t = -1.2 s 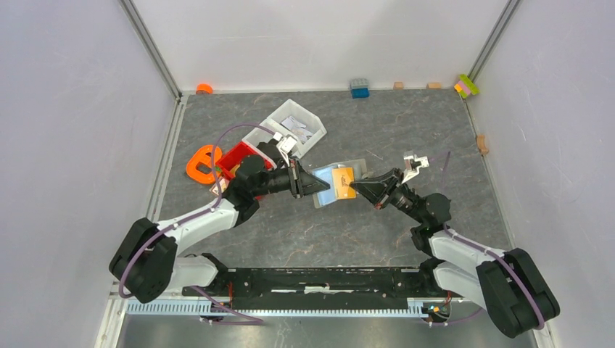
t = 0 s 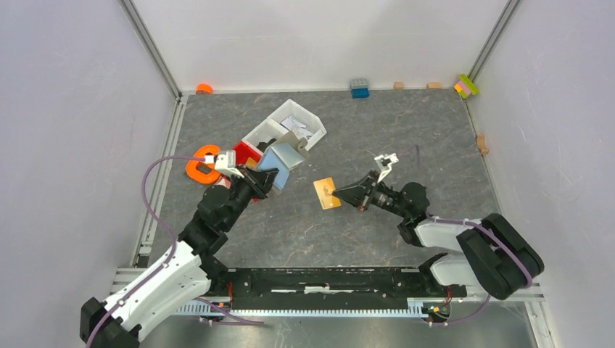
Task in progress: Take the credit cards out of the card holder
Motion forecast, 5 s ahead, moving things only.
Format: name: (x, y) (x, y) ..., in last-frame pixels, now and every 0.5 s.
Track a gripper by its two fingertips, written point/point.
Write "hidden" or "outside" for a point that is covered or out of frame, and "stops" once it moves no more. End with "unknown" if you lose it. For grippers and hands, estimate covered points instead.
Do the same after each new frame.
grey card holder with blue lining: (283, 160) (270, 159) (258, 158) (256, 159) (275, 164) (302, 173) (323, 183) (323, 187) (328, 187) (333, 187) (335, 186)
orange credit card: (327, 193) hidden hidden hidden (254, 170) hidden hidden hidden hidden (254, 170) (254, 170)
robot's left gripper: (275, 168)/(276, 168) (257, 167)/(258, 166) (253, 167)/(254, 167) (251, 167)/(252, 167) (263, 170)/(264, 170) (303, 179)/(304, 179) (319, 183)/(319, 183) (323, 186)/(324, 187) (331, 185)/(331, 185) (327, 184)/(329, 189) (320, 180)/(324, 188)
robot's right gripper: (333, 191)/(333, 191) (291, 190)/(291, 190) (256, 166)/(256, 166) (254, 165)/(260, 161) (304, 175)/(311, 169) (353, 175)/(369, 171) (333, 186)/(346, 175) (326, 192)/(335, 181) (329, 193)/(331, 185) (331, 194)/(331, 194) (336, 189)/(336, 189)

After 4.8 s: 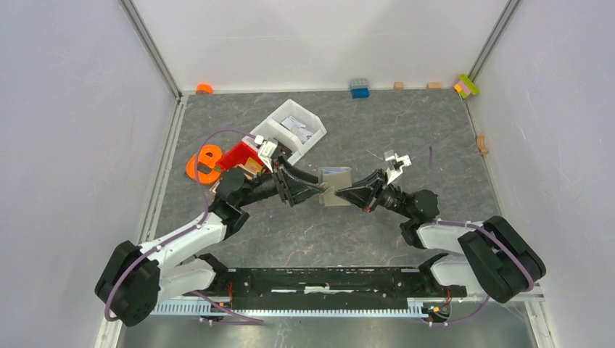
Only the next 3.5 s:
grey card holder with blue lining: (335, 186) (333, 184) (330, 184) (326, 189) stops
robot's left gripper: (320, 179)/(324, 188) (323, 184)/(329, 190) (305, 181)/(320, 182) (293, 175)/(313, 175) (270, 170)/(294, 173) (242, 172)/(268, 175) (219, 178)/(245, 176) (219, 173)/(243, 171)
robot's right gripper: (336, 189)/(336, 189) (335, 190)/(335, 190) (331, 190)/(339, 187) (343, 178)/(360, 174) (369, 173)/(392, 170) (393, 175)/(421, 173) (412, 165)/(441, 166) (409, 166)/(438, 165)

